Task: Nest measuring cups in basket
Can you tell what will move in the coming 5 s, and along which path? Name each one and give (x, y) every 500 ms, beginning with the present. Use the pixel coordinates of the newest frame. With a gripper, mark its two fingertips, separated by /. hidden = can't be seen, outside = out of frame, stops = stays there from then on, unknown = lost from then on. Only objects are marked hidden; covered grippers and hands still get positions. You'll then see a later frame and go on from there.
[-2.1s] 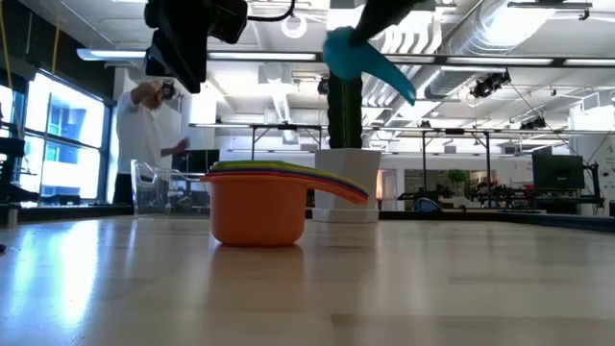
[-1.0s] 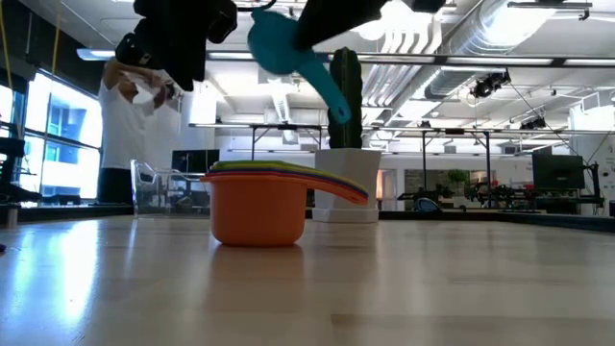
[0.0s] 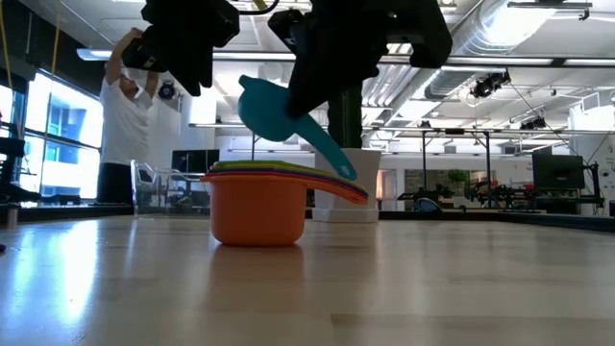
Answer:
teal measuring cup: (283, 117) (284, 171) (283, 175) (283, 175) (281, 175) (279, 175) stops
robot's left gripper: (199, 95)/(207, 89) (199, 95)/(207, 89) (199, 95)/(207, 88) (230, 98)/(234, 92) (256, 152)/(260, 148) (266, 187)/(269, 183) (274, 183)/(277, 178) (277, 182)/(280, 176) (276, 178)/(278, 172) (248, 120)/(250, 112) (151, 71)/(153, 62)
robot's right gripper: (290, 116)/(289, 116) (290, 116)/(284, 114) (302, 126)/(298, 125) (350, 151)/(346, 153) (347, 177)/(346, 179) (349, 206)/(350, 206) (344, 204)/(345, 204) (334, 200)/(337, 201) (331, 198)/(335, 199) (338, 158)/(341, 161) (340, 145)/(342, 148)

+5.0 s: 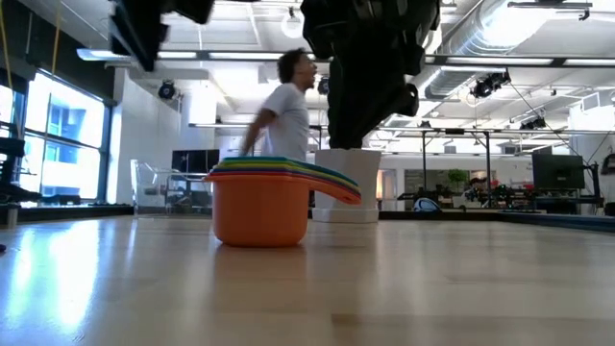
purple measuring cup: (2, 248) (2, 248) (2, 248) (2, 248) (2, 242) (2, 234) hidden (58, 171) (167, 126) (274, 101) (274, 106)
robot's left gripper: (151, 71)/(153, 62) (49, 53)/(51, 43) outside outside outside outside outside outside (168, 135)/(168, 135) (254, 121)/(254, 121) (257, 129)/(257, 129)
robot's right gripper: (340, 145)/(342, 148) (335, 142)/(336, 145) (335, 142)/(336, 145) (335, 142)/(336, 145) (335, 142)/(337, 145) (336, 142)/(337, 145) (335, 142)/(337, 145) (330, 88)/(332, 92) (325, 70)/(328, 74) (338, 91)/(342, 94) (361, 112)/(365, 114)

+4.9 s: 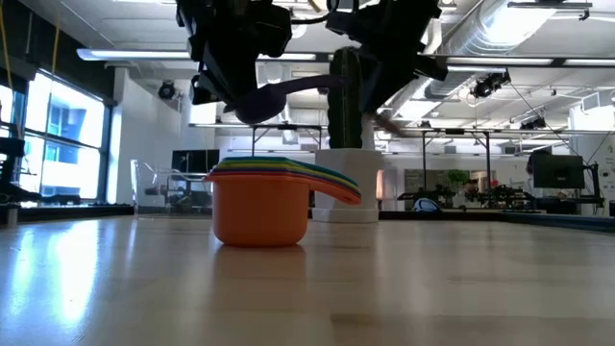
purple measuring cup: (273, 100) (278, 129) (279, 130) (281, 135) (283, 146) (285, 158) (286, 164) stops
robot's left gripper: (257, 121)/(257, 121) (259, 148)/(259, 148) (259, 151)/(259, 150) (262, 151)/(262, 150) (261, 151)/(264, 146) (260, 152)/(264, 144) (261, 154)/(265, 146) (197, 131)/(194, 121) (194, 95)/(194, 84) stops
robot's right gripper: (361, 112)/(366, 114) (360, 112)/(364, 113) (360, 110)/(364, 112) (359, 109)/(364, 111) (359, 110)/(364, 111) (362, 109)/(367, 111) (343, 42)/(350, 50) (303, 74)/(312, 84) (285, 132)/(294, 141) (331, 185)/(339, 190) (335, 189)/(343, 193)

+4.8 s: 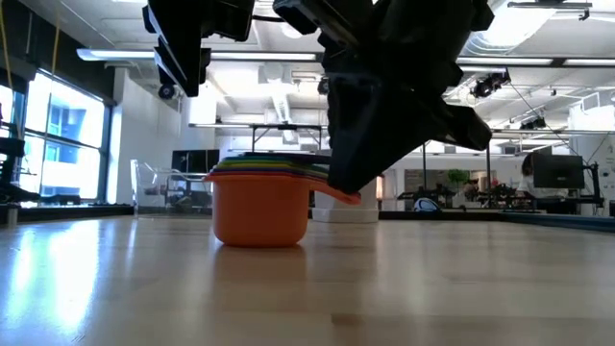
robot's left gripper: (194, 95)/(194, 84) (194, 95)/(195, 84) (195, 95)/(194, 84) (195, 95)/(194, 84) (194, 96)/(192, 85) (194, 96)/(192, 85) (193, 45)/(188, 30) (165, 26)/(156, 7) (148, 25)/(134, 6) (130, 39)/(114, 21) (125, 28)/(108, 13)
robot's right gripper: (334, 189)/(343, 193) (343, 197)/(351, 199) (331, 197)/(338, 199) (333, 193)/(340, 195) (346, 179)/(353, 181) (343, 181)/(349, 183) (340, 142)/(346, 145) (324, 77)/(329, 80) (319, 65)/(324, 68) (323, 74)/(328, 77) (322, 74)/(327, 77)

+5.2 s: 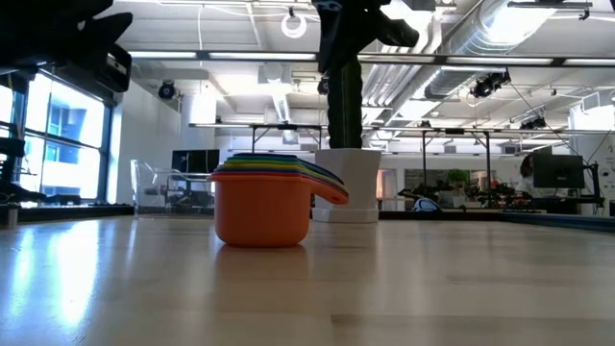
robot's left gripper: (129, 15)/(113, 1) (143, 1)/outside outside (151, 55)/(142, 46) (154, 79)/(146, 70) stops
robot's right gripper: (322, 74)/(327, 77) (322, 74)/(327, 77) (322, 74)/(327, 77) (322, 74)/(327, 77) (324, 76)/(326, 78) (299, 65)/(298, 69) (307, 64)/(295, 73) (314, 89)/(286, 102) (325, 146)/(293, 156) (330, 174)/(296, 180) (333, 200)/(300, 201)

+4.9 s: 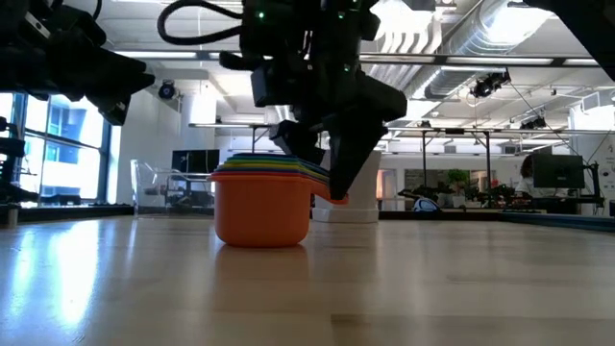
teal measuring cup: (272, 175) (268, 175) (263, 175) (241, 177) (232, 175) (223, 170) (220, 147) (218, 105) (224, 73) (219, 109) (217, 128)
purple measuring cup: (275, 166) (271, 167) (266, 167) (244, 170) (235, 169) (226, 164) (222, 142) (220, 101) (226, 70) (221, 106) (219, 126)
orange measuring cup with nested coloured cups: (269, 204) (262, 203) (256, 203) (235, 201) (228, 197) (218, 190) (214, 163) (213, 115) (219, 80) (214, 114) (212, 135)
robot's right gripper: (335, 199)/(301, 201) (327, 209)/(300, 209) (318, 209)/(304, 209) (296, 207)/(291, 205) (286, 205)/(285, 202) (263, 197)/(265, 195) (251, 178)/(259, 179) (233, 124)/(243, 128) (233, 91)/(242, 96) (226, 124)/(234, 128) (222, 145)/(231, 148)

